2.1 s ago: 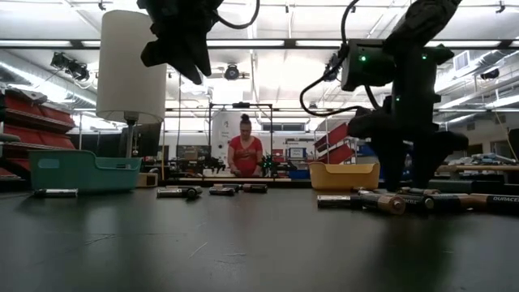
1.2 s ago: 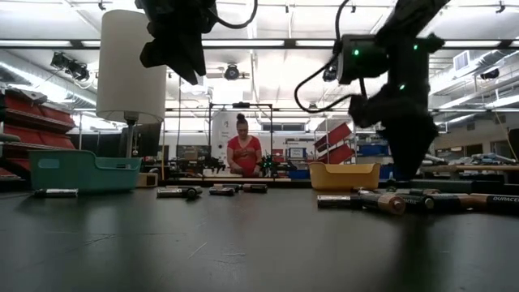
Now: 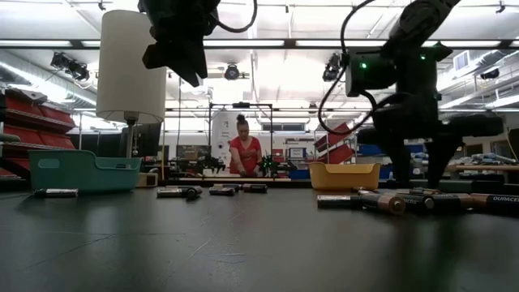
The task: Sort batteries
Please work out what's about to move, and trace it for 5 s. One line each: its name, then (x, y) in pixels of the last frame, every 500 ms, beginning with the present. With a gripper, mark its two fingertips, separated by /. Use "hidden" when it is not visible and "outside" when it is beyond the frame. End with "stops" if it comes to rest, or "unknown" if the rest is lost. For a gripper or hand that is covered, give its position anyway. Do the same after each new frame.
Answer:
black and copper battery: (422, 191) (427, 191) (428, 191) (398, 174) (349, 143) hidden hidden hidden hidden hidden hidden
left gripper: (197, 87)/(206, 78) (199, 86)/(208, 77) (199, 86)/(208, 77) (199, 86)/(208, 77) (198, 85)/(208, 76) (207, 71)/(218, 60) (216, 56)/(228, 44) (224, 49)/(237, 35) (231, 53)/(243, 37) (236, 57)/(248, 41) (239, 62)/(249, 48)
right gripper: (404, 187)/(431, 187) (423, 190)/(444, 192) (426, 190)/(440, 192) (395, 176)/(405, 178) (345, 143)/(354, 144) (334, 121)/(342, 125) (323, 100)/(330, 105) (330, 99)/(336, 105) (363, 129)/(371, 136) (392, 156)/(400, 163) (403, 172)/(410, 180)

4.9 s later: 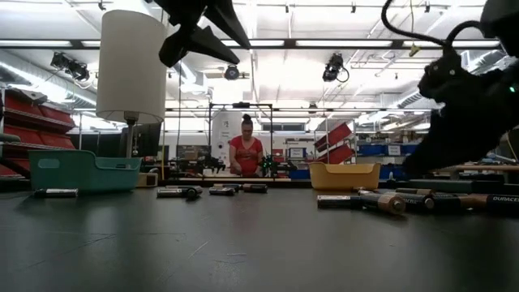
black and copper battery: (415, 193) (414, 192) (398, 192) (375, 190) (350, 168) (335, 147) hidden hidden hidden hidden hidden
left gripper: (238, 62)/(249, 48) (240, 62)/(251, 46) (243, 59)/(253, 43) (245, 62)/(255, 48) (244, 67)/(255, 53) (241, 70)/(252, 56) (229, 78)/(241, 67) (220, 58)/(230, 40) (217, 29)/(224, 7) (218, 22)/(223, 4) (219, 14)/(223, 1)
right gripper: (402, 168)/(410, 176) (408, 189)/(414, 194) (396, 191)/(401, 194) (374, 190)/(379, 192) (345, 168)/(350, 171) (330, 139)/(335, 141) (325, 95)/(331, 102) (355, 83)/(364, 84) (413, 109)/(423, 106) (445, 152)/(460, 154) (477, 194)/(497, 201)

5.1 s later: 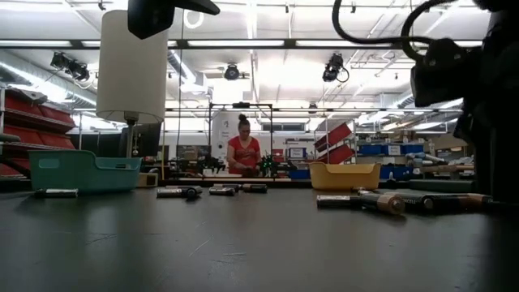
black and copper battery: (500, 203) (498, 202) (495, 200) (487, 198) (447, 194) (406, 178) (366, 163) (341, 153) hidden hidden hidden
left gripper: (219, 12)/(223, 0) (223, 19)/(229, 0) (228, 25)/(235, 1) (229, 27)/(237, 2) (230, 28)/(238, 3) (234, 46)/(243, 26) (239, 64)/(249, 48) (232, 82)/(241, 70) (208, 101)/(215, 91) (212, 123)/(218, 116) (222, 146)/(228, 142)
right gripper: (483, 203)/(504, 210) (481, 203)/(497, 209) (478, 203)/(490, 208) (475, 202)/(483, 206) (436, 195)/(444, 198) (397, 180)/(404, 182) (357, 164)/(363, 166) (323, 135)/(328, 139) (299, 89)/(301, 96) (312, 54)/(313, 62) (327, 29)/(328, 39)

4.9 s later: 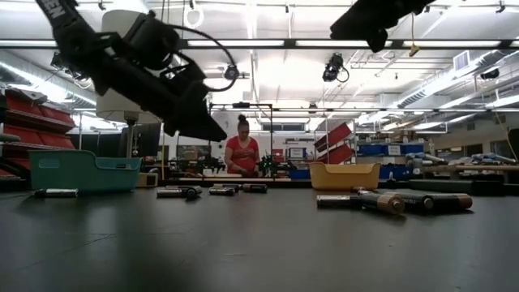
black and copper battery: (226, 187) (226, 187) (226, 187) (226, 187) (226, 187) (229, 175) (238, 135) (254, 94) (272, 60) (282, 39) (281, 36)
left gripper: (221, 141)/(227, 136) (227, 168)/(234, 164) (229, 177)/(235, 173) (232, 186)/(237, 183) (233, 190)/(237, 187) (237, 178)/(240, 174) (247, 138)/(249, 135) (264, 97)/(266, 93) (284, 64)/(285, 58) (296, 43)/(296, 35) (295, 39)/(295, 31)
right gripper: (330, 28)/(331, 37) (316, 33)/(319, 45) (316, 33)/(319, 45) (316, 33)/(319, 45) (316, 33)/(319, 45) (316, 33)/(319, 45) (323, 46)/(325, 57) (323, 49)/(324, 58) (314, 40)/(316, 45) (300, 34)/(302, 38) (279, 34)/(281, 39)

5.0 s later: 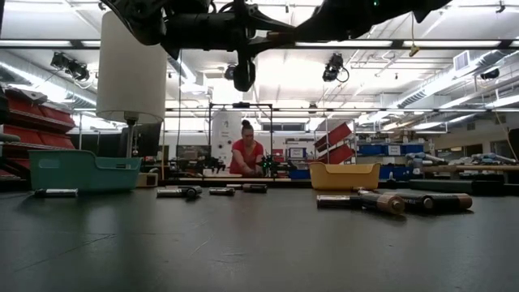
black and copper battery: (281, 36) (280, 34) (277, 33) (276, 33) (275, 31) (275, 30) (274, 32) (278, 38) (301, 67) (325, 96) (347, 135)
left gripper: (295, 39)/(295, 31) (294, 36)/(294, 28) (292, 36)/(292, 28) (290, 35)/(290, 27) (289, 32)/(289, 24) (289, 33)/(289, 25) (288, 34)/(288, 26) (287, 37)/(287, 26) (287, 47)/(287, 29) (287, 56)/(288, 33) (288, 58)/(289, 32)
right gripper: (279, 34)/(281, 39) (276, 32)/(278, 37) (276, 31)/(278, 36) (282, 25)/(283, 30) (283, 25)/(284, 30) (279, 27)/(280, 31) (271, 29)/(272, 34) (275, 36)/(277, 40) (299, 65)/(301, 69) (323, 95)/(325, 97) (345, 131)/(350, 133)

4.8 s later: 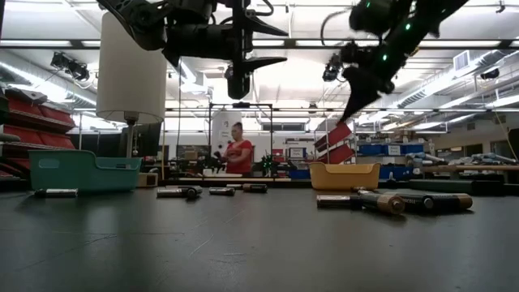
black and copper battery: (341, 121) (354, 157) hidden hidden hidden hidden hidden hidden hidden hidden hidden
left gripper: (287, 59)/(288, 34) (289, 55)/(291, 30) (284, 77)/(289, 56) (236, 96)/(241, 79) (188, 115)/(194, 102) (139, 134)/(146, 126) (153, 133)/(158, 124) (164, 124)/(170, 112) (123, 121)/(129, 114) stops
right gripper: (341, 119)/(343, 122) (353, 149)/(360, 150) (349, 132)/(358, 135) (342, 105)/(349, 111) (335, 78)/(340, 86) (328, 51)/(332, 62) (353, 75)/(357, 90) (343, 140)/(349, 144) (321, 175)/(328, 180) (320, 188)/(325, 193) (320, 200)/(322, 206)

